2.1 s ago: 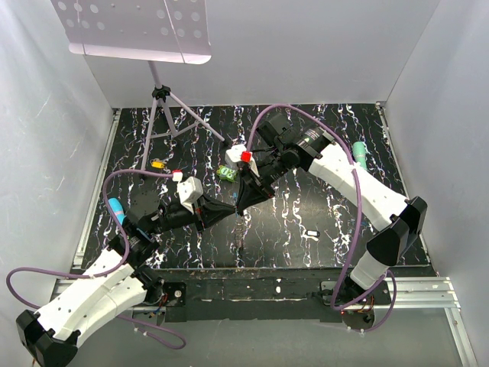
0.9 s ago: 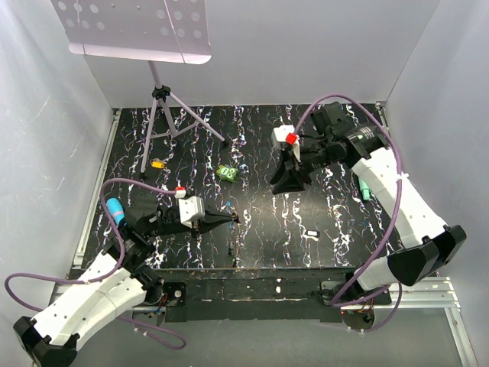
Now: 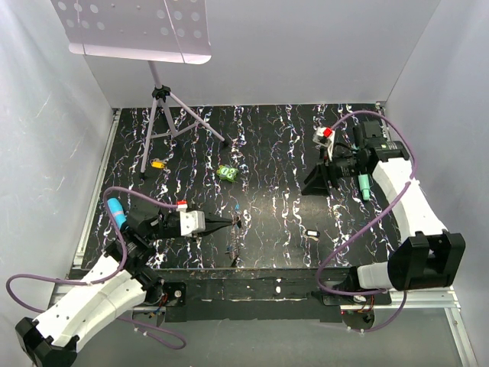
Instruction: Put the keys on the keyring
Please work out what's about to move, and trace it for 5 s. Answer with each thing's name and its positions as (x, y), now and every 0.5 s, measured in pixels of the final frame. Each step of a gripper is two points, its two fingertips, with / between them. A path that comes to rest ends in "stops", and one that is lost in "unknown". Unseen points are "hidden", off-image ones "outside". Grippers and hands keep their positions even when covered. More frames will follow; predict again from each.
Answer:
robot's right gripper: (301, 192)/(304, 182) (302, 195)/(306, 182) (302, 197)/(305, 184) (305, 198)/(309, 183) (306, 198)/(310, 185) (307, 196)/(311, 184) (307, 198)/(311, 186) (307, 198)/(311, 186) (307, 202)/(311, 189) (308, 205)/(311, 192) (307, 211)/(309, 197)

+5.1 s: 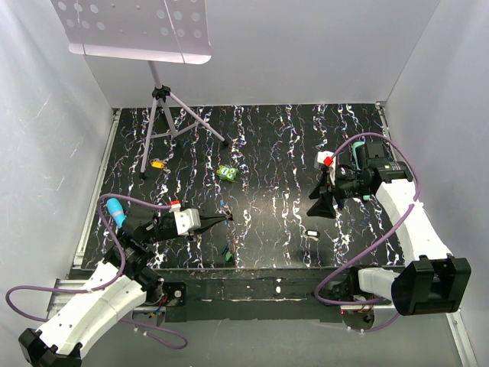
robot's right gripper: (307, 212)/(309, 197) (306, 217)/(308, 201) (306, 217)/(307, 202) (306, 217)/(307, 202) (306, 217)/(307, 202) (307, 227)/(309, 214) (305, 231)/(309, 221) (308, 234)/(310, 222) (308, 234)/(308, 223) (306, 228)/(308, 217) (296, 223)/(298, 216)

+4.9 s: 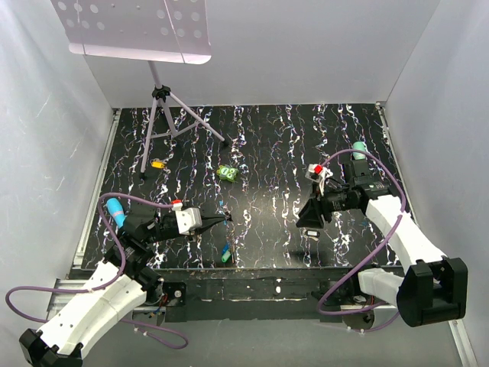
robot's right gripper: (296, 223)/(298, 216) (291, 225)/(294, 220) (294, 220)/(298, 214) (308, 228)/(313, 219) (311, 228)/(316, 218) (312, 230)/(316, 220) (312, 231)/(315, 220) (311, 233)/(314, 222) (312, 240)/(314, 230) (314, 247)/(316, 237) (313, 254)/(314, 242)

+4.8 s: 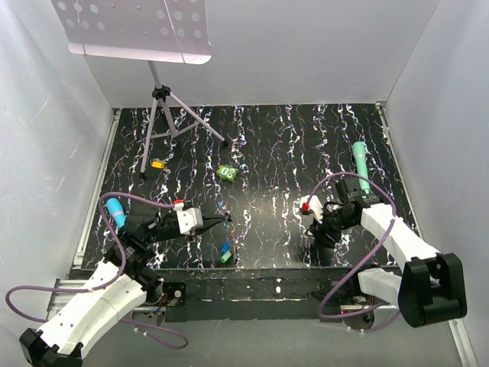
robot's right gripper: (313, 246)/(315, 235) (312, 255)/(313, 241) (311, 257)/(312, 245) (310, 258)/(312, 246) (309, 255)/(311, 243) (308, 254)/(311, 243) (308, 255)/(311, 243) (308, 255)/(310, 243) (308, 255)/(310, 243) (307, 253)/(309, 242) (307, 243)/(310, 233)

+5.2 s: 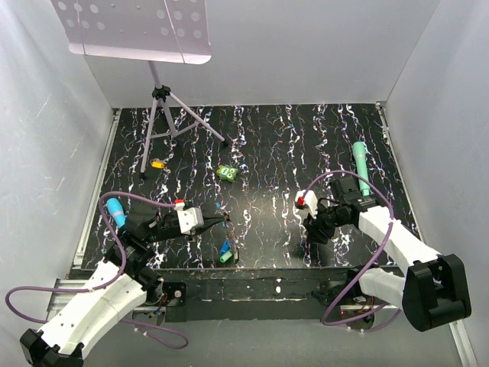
robot's right gripper: (307, 240)/(309, 230) (305, 237)/(306, 226) (305, 235)/(306, 226) (306, 235)/(306, 226) (306, 236)/(307, 227) (308, 224)/(312, 214) (311, 225)/(316, 216) (310, 226)/(316, 218) (310, 224)/(316, 217) (309, 221)/(315, 215) (306, 220)/(312, 213)

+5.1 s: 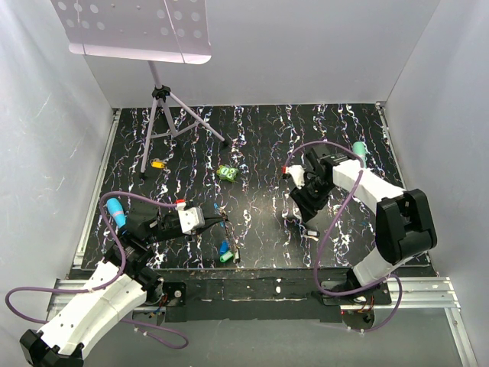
key with black and white tag: (312, 234) (312, 234) (312, 234) (312, 234) (312, 234) (312, 234) (312, 234) (312, 234) (309, 232) (302, 228) (289, 218)
robot's right gripper: (304, 221)/(310, 214) (301, 226)/(306, 220) (301, 229)/(306, 224) (301, 230)/(305, 224) (301, 230)/(305, 224) (301, 230)/(305, 224) (301, 231)/(305, 227) (303, 231)/(305, 228) (304, 231)/(304, 231) (301, 229)/(301, 229) (281, 212)/(281, 212)

